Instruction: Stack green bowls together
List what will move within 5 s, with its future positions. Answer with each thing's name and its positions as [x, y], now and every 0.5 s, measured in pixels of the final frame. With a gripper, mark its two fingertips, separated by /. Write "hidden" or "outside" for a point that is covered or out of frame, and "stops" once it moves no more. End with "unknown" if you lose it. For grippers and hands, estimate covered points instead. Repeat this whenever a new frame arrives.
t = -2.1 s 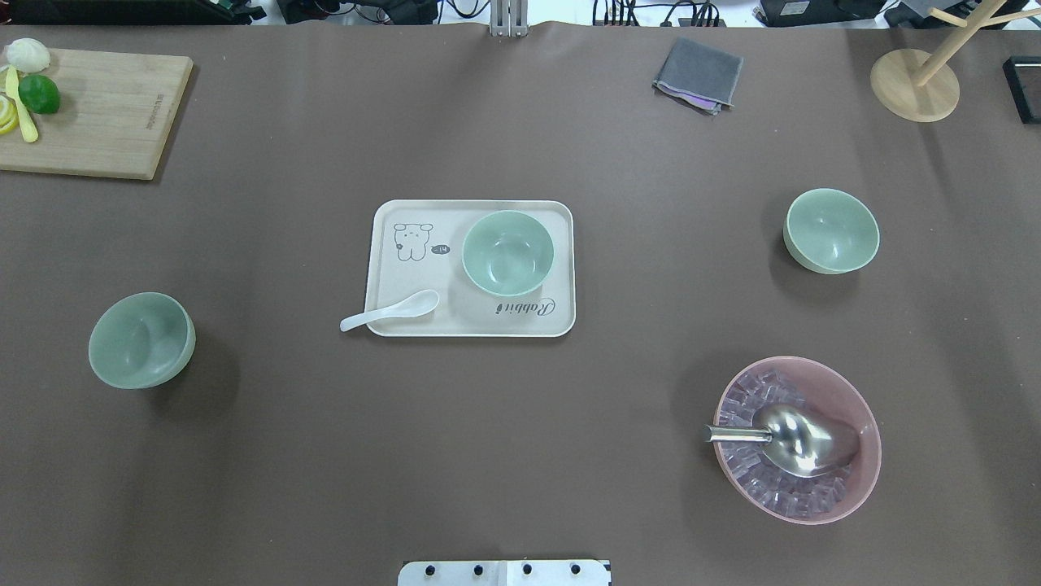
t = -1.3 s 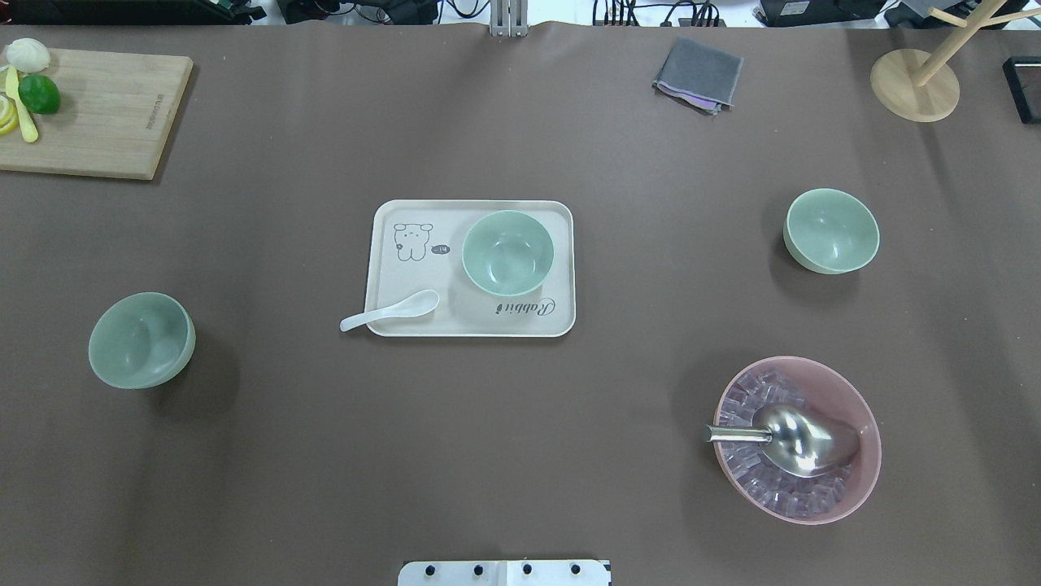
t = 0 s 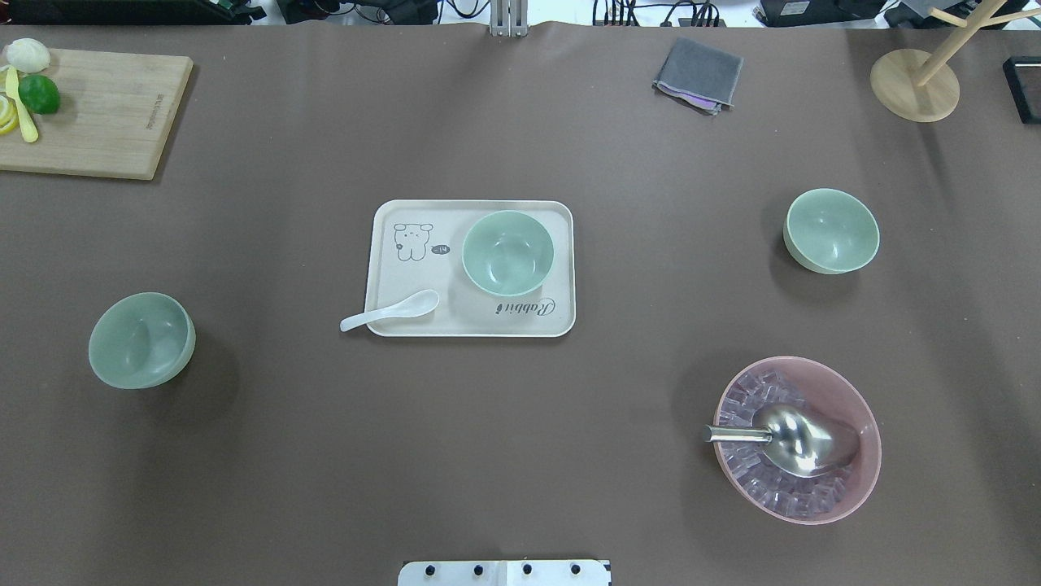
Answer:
light green bowl: [141, 340] [141, 340] [141, 340] [141, 340] [141, 340] [141, 340] [141, 340] [141, 340] [141, 344] [144, 345] [208, 295]
robot's left gripper: outside outside outside [30, 262]/[86, 271] [77, 297]/[122, 309] [95, 315]/[122, 323] [94, 330]/[119, 339] [92, 338]/[109, 343] [94, 339]/[108, 343] [102, 336]/[104, 337] [157, 288]/[159, 289]
robot's right gripper: outside outside [946, 198]/[1005, 181] [906, 209]/[969, 197] stops

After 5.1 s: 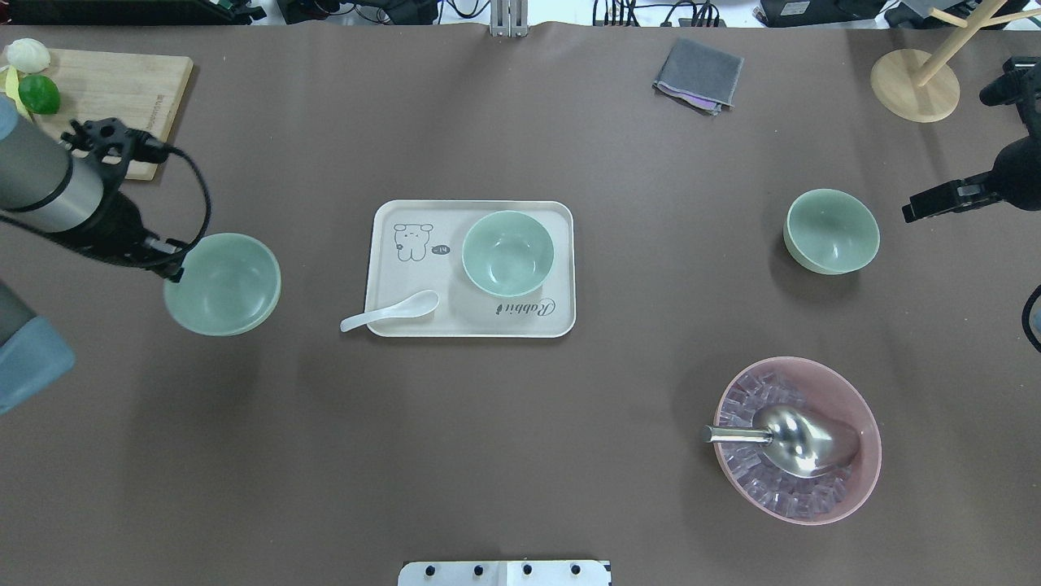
light green bowl: [221, 285] [360, 240] [454, 241] [494, 245] [511, 243] stops
robot's left gripper: [172, 277]/[175, 278] [303, 235]/[305, 235] [406, 246]/[409, 246] [448, 253]/[450, 253] [463, 250]/[465, 250] stops

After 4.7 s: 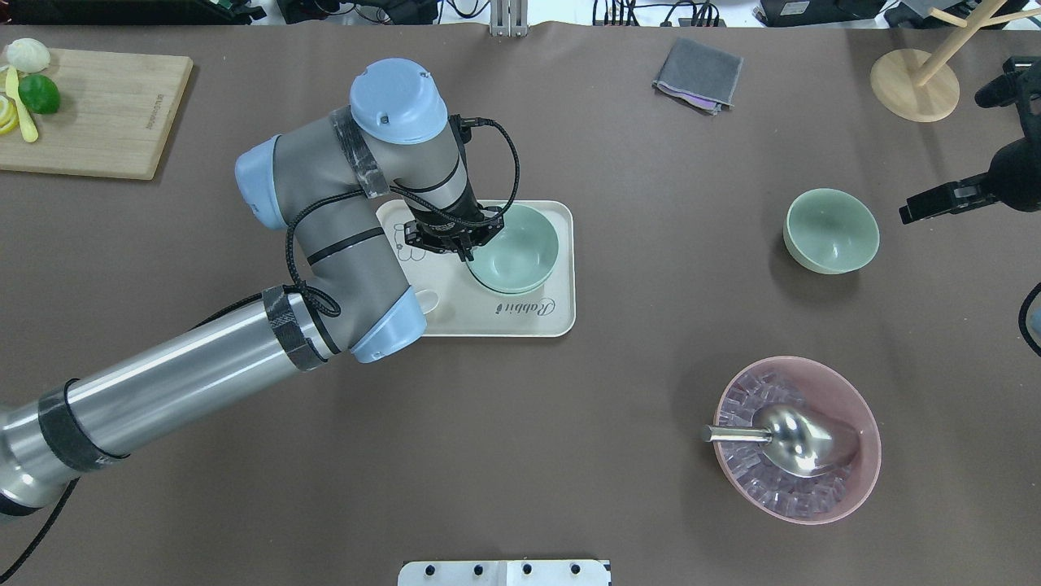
robot's left gripper: [466, 255]/[468, 255] [465, 255]/[468, 255] [466, 252]/[473, 251] [443, 239]/[491, 235] [375, 220]/[439, 219] [175, 160]/[242, 173] outside outside outside stops
robot's right gripper: [906, 214]/[969, 201] [904, 215]/[966, 201] [903, 214]/[965, 200] [902, 214]/[964, 200] [898, 216]/[961, 202] [898, 220]/[962, 207] [902, 228]/[965, 216] [900, 232]/[964, 223] [878, 242]/[933, 237] [859, 246]/[905, 242] [863, 243]/[886, 243]

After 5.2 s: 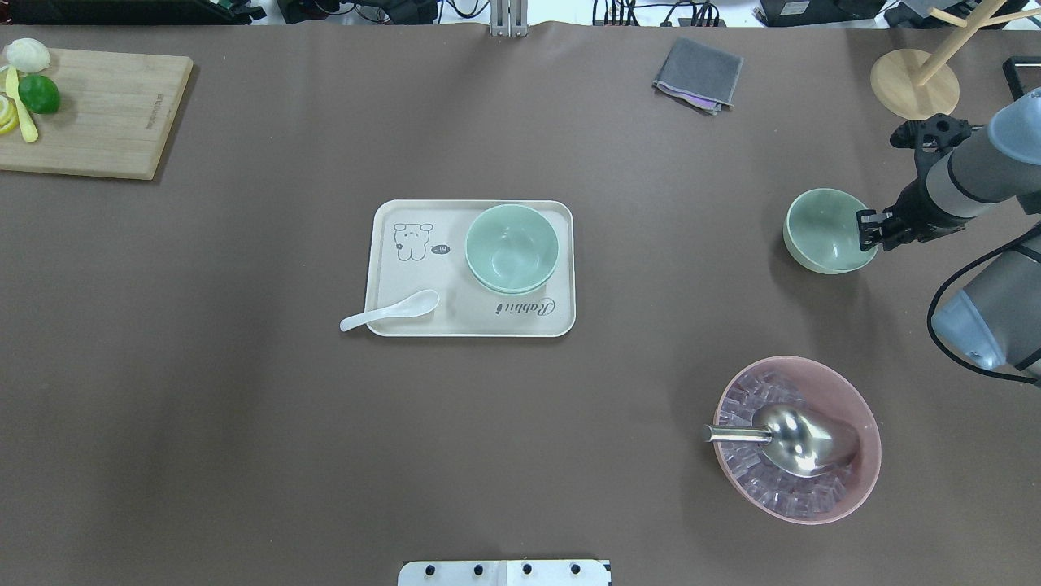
light green bowl: [831, 231] [831, 231] [832, 231] [833, 232] [834, 233] [834, 234] [830, 236] [800, 239] [717, 229] [634, 219] [561, 225]
robot's right gripper: [865, 244]/[886, 244] [868, 246]/[887, 246] [870, 248]/[887, 248] [869, 248]/[885, 248] [865, 246]/[885, 246] [870, 250]/[891, 250] [868, 248]/[881, 248] [855, 235]/[859, 236] [789, 198]/[793, 198] [687, 200]/[690, 201] [610, 230]/[613, 230]

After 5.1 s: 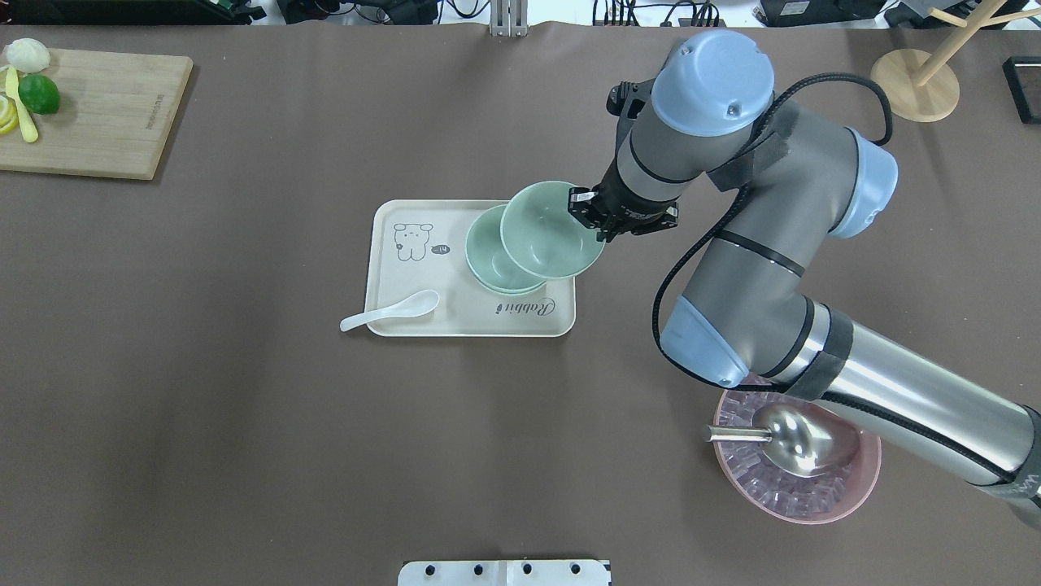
light green bowl: [553, 230] [519, 234] [511, 230] [512, 236] stops
robot's right gripper: [603, 234]/[606, 234] [564, 238]/[568, 239] [558, 235]/[562, 235] [560, 240]/[563, 240] [560, 243]/[563, 244] [560, 244]/[563, 244] [555, 243]/[558, 243] [556, 247]/[559, 247] [558, 248]/[561, 248] [536, 239]/[577, 244] [563, 195]/[626, 202]

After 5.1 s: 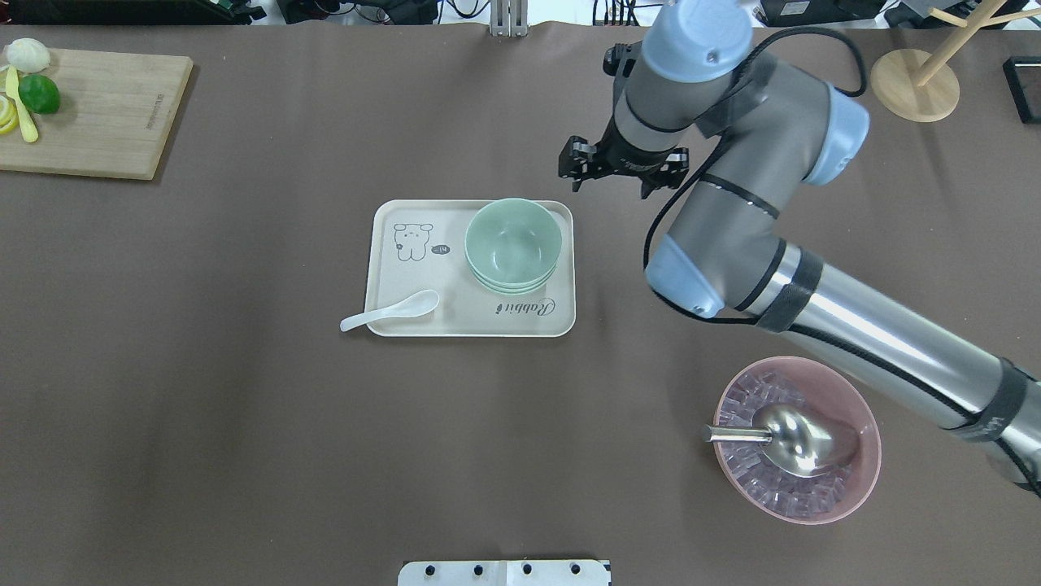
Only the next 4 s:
robot's right gripper: [580, 186]/[642, 192] [762, 115]/[826, 111] [1006, 146]/outside outside outside stops

